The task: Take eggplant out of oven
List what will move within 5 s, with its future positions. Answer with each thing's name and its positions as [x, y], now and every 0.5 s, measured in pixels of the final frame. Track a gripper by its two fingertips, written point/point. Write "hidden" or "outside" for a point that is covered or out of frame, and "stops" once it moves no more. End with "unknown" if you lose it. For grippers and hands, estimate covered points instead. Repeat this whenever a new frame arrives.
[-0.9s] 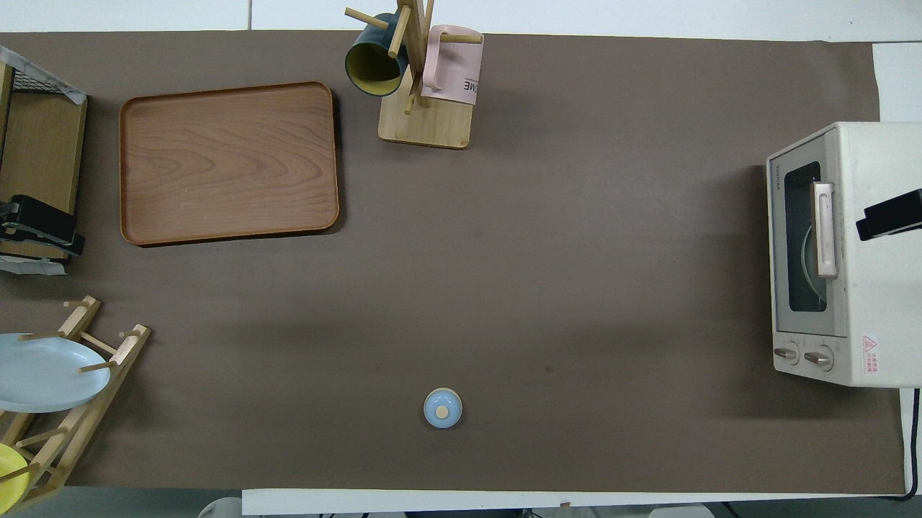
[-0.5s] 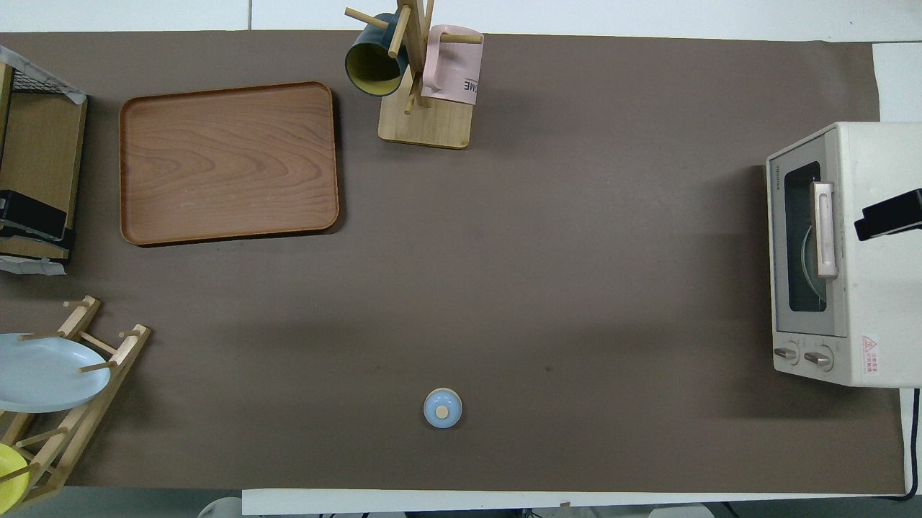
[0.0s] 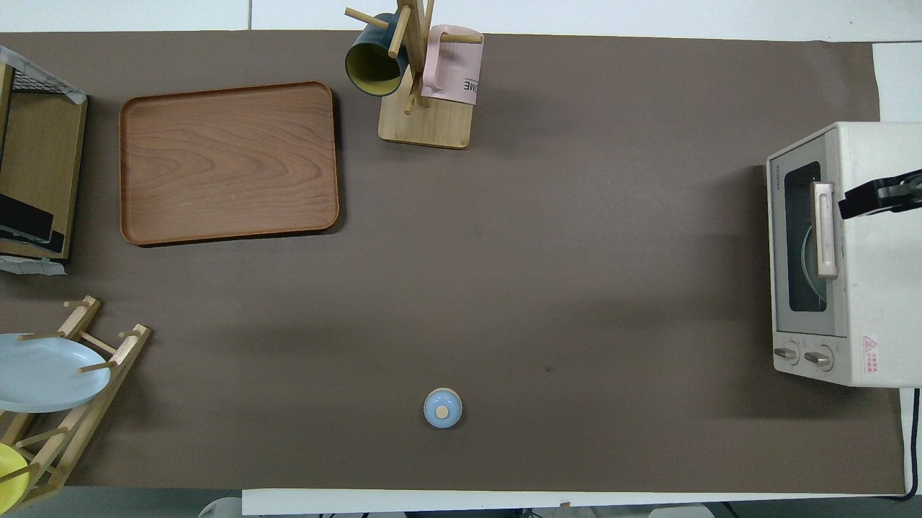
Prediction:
toaster oven door: [807, 235] [807, 235] [796, 235] [750, 240] [729, 244] stops
green plate: [818, 260] [818, 260] hidden [818, 260] [818, 260] [818, 260] hidden hidden hidden hidden [549, 259]
dark purple eggplant: hidden hidden hidden [811, 260] [811, 260] hidden hidden hidden hidden hidden [568, 259]
robot's right gripper: [894, 202]/[845, 210] [835, 214]/[835, 214] [805, 224]/[805, 224] [699, 220]/[699, 221] [662, 213]/[654, 213] [740, 230]/[697, 227] [741, 248]/[708, 250] [749, 250]/[715, 252] [763, 260]/[735, 262] [710, 248]/[708, 248] [518, 255]/[517, 255]

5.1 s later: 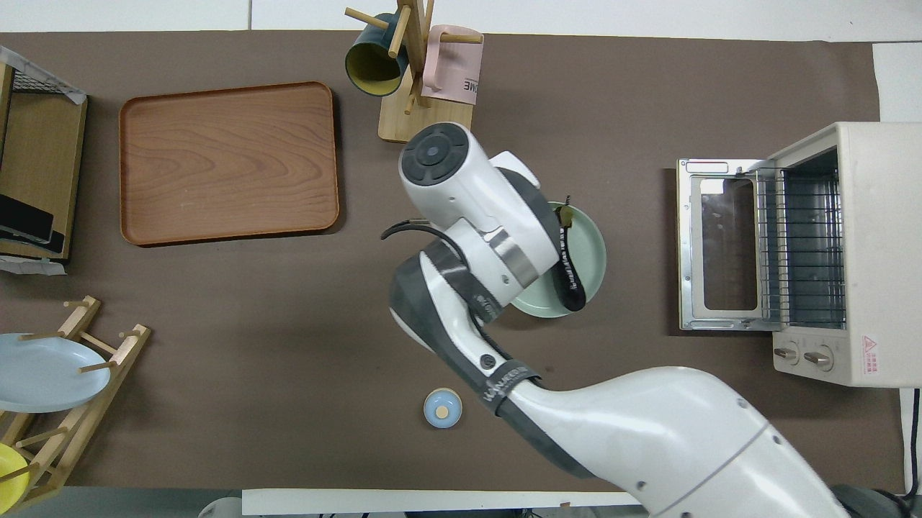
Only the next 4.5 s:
toaster oven door: [728, 245] [728, 245] [728, 245] [728, 245] [728, 245] [774, 237] [805, 235] stops
green plate: [549, 259] [473, 255] stops
dark purple eggplant: [568, 259] [488, 255] [455, 253] [455, 253] [455, 253] [456, 254] [370, 224] [253, 182] [240, 168] [239, 168]
robot's left gripper: [51, 243]/outside [50, 264]/outside [249, 280]/[183, 284] [450, 250]/[400, 267] [476, 245]/[429, 261] [472, 254]/[453, 262] [368, 212]/[348, 221] [249, 179]/[229, 182] [248, 164]/[218, 168] [137, 185]/[70, 196]
robot's right gripper: [494, 258]/[493, 258] [424, 247]/[416, 246] [550, 194]/[533, 192] [651, 240]/[648, 240] [674, 247]/[671, 247] [762, 235]/[758, 236] [863, 226]/[828, 235] outside/[874, 229] stops

